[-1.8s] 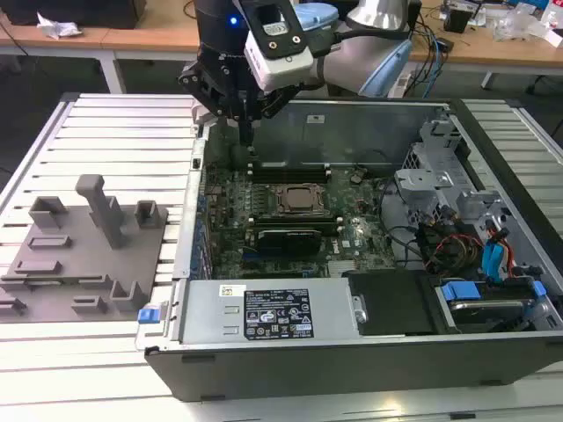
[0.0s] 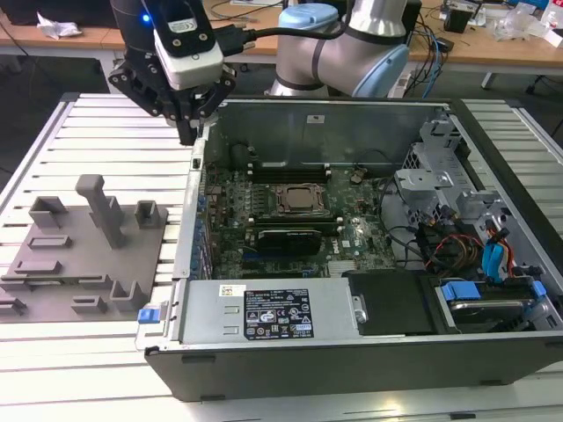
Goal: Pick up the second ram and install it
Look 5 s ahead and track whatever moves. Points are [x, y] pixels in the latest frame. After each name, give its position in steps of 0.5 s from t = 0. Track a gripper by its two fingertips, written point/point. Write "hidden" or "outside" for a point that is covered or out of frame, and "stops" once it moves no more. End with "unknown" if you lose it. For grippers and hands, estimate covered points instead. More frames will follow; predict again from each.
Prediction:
gripper: [179, 147]/[178, 147] [163, 147]/[163, 147] [151, 147]/[151, 147] [139, 147]/[139, 147] [118, 147]/[117, 147] [98, 147]/[97, 147] [80, 147]/[80, 147] [61, 147]/[60, 147] [43, 148]/[42, 148] [25, 148]/[24, 148] [21, 152]/[21, 152]

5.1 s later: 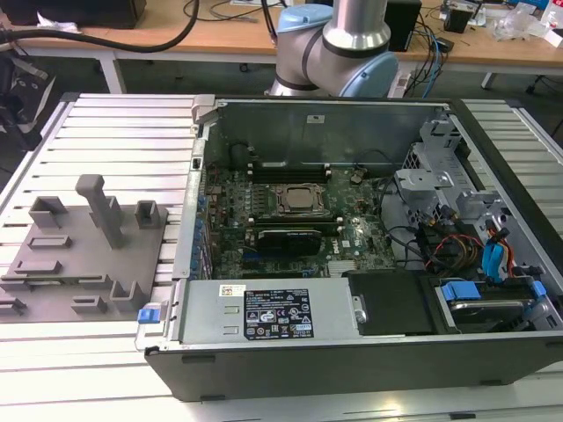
gripper: [21, 153]/[20, 153] [14, 158]/[14, 158] [3, 169]/[2, 169] outside outside stops

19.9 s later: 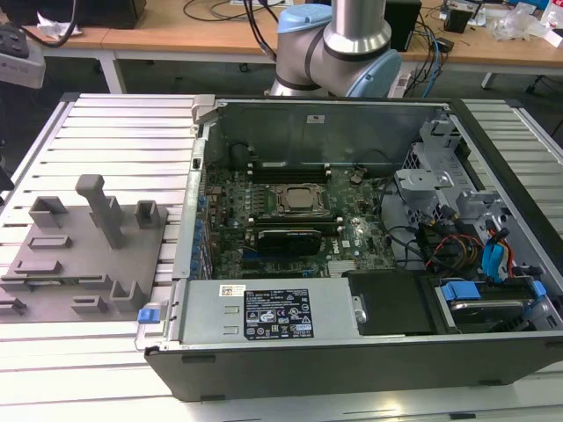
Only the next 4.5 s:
gripper: outside outside [0, 203]/outside [2, 206]/outside [7, 211]/outside [9, 214]/[1, 228] [11, 216]/[3, 230] [12, 218]/[4, 232] [14, 220]/[6, 234] [18, 224]/[10, 238]

